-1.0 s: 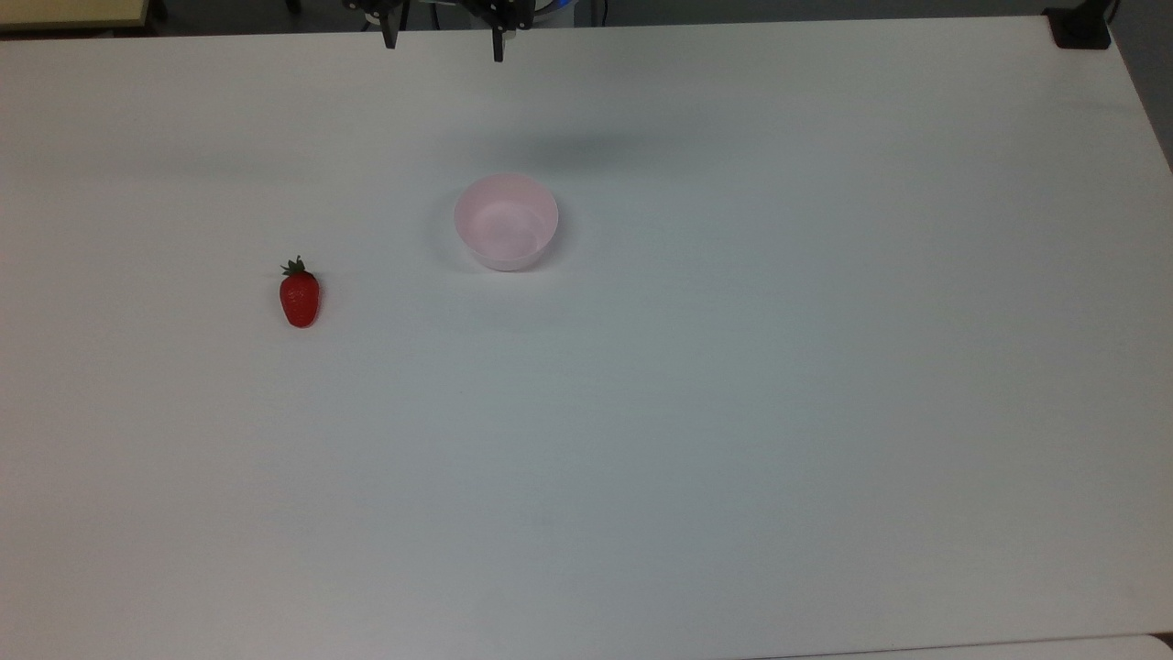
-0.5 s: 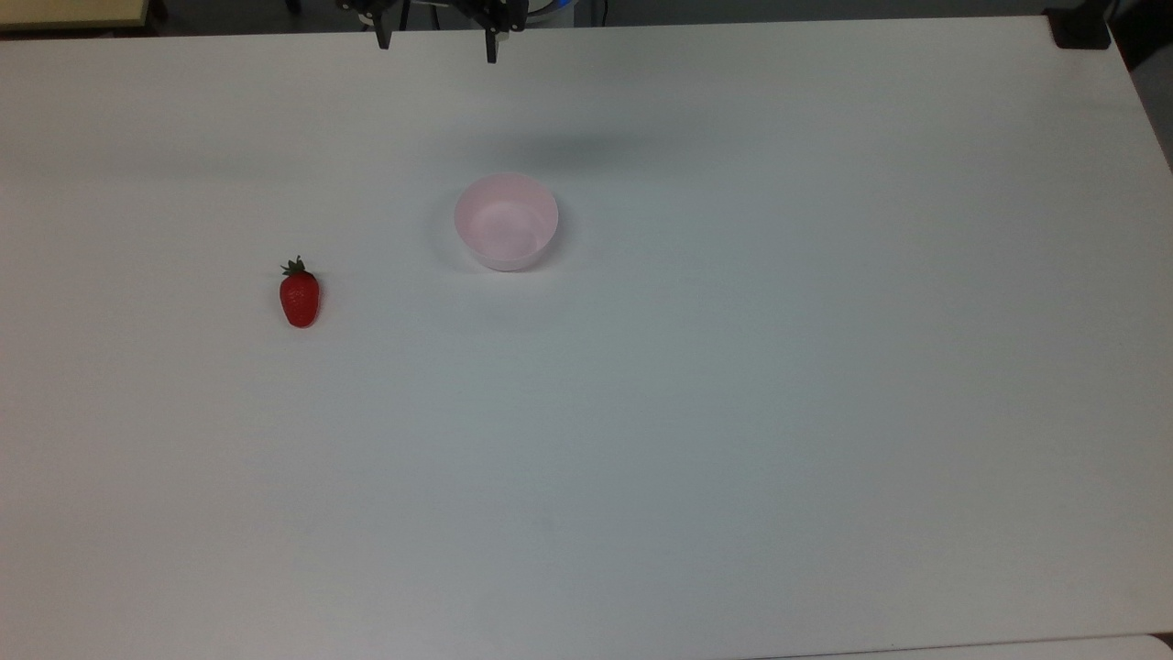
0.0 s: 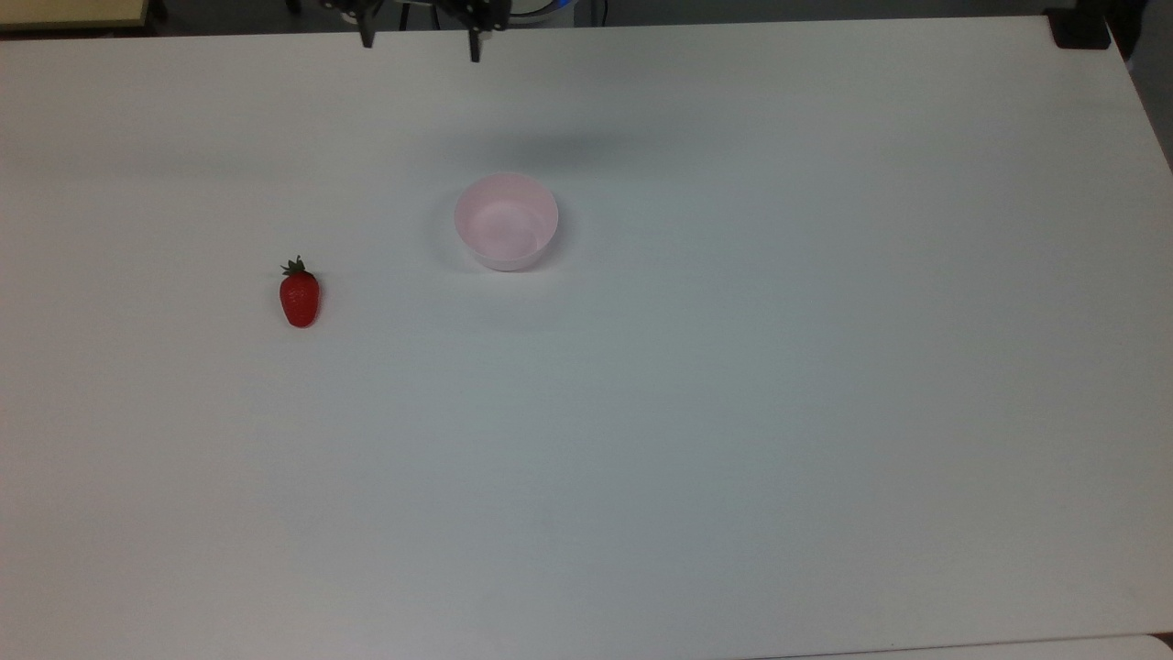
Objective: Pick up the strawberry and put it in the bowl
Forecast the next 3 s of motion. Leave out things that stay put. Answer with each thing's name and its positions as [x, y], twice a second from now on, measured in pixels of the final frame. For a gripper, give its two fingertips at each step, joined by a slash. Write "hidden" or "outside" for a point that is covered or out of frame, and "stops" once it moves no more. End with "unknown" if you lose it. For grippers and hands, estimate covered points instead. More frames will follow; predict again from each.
red strawberry: [299, 295] [299, 295] [299, 295] [301, 295] [305, 295] [418, 217] [501, 227]
gripper: [371, 39]/[468, 51] [245, 95]/[336, 111] [226, 220]/[306, 235] [271, 285]/[325, 298] [287, 300]/[324, 309] [398, 219]/[437, 222] [461, 196]/[518, 198]

